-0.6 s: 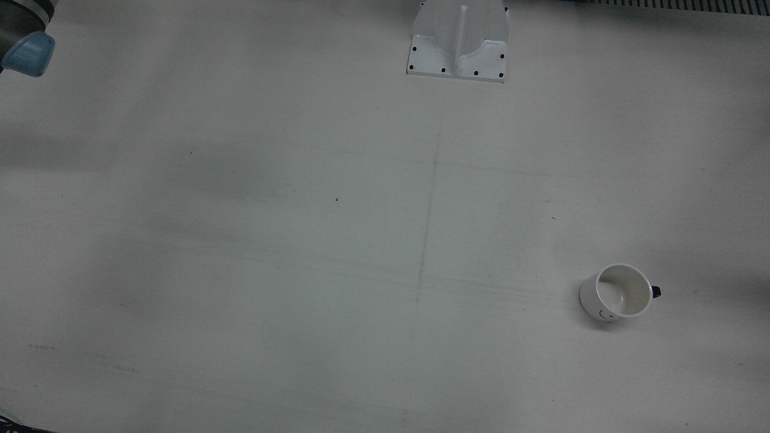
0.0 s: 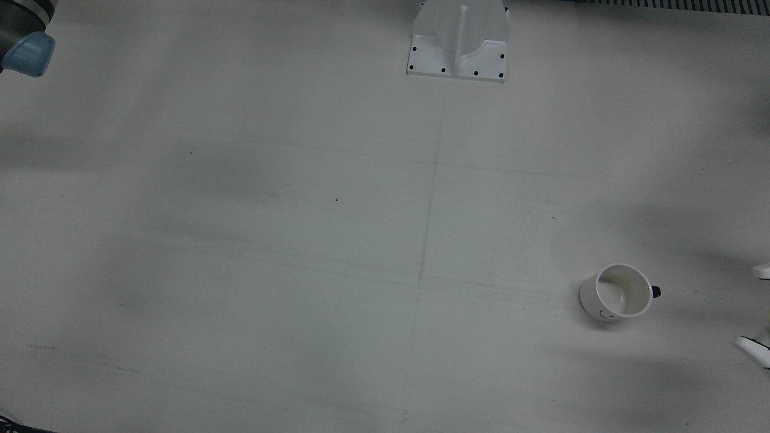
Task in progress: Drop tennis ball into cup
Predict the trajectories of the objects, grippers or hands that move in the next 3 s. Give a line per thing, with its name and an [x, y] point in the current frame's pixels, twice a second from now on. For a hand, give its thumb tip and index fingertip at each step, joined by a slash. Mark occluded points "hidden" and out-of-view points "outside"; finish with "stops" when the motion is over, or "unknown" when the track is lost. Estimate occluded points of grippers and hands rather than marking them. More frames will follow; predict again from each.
five-fingered robot hand: [754, 272]/[738, 340] [724, 249]/[706, 338] [694, 227]/[675, 335] [670, 209]/[651, 333] outside outside outside

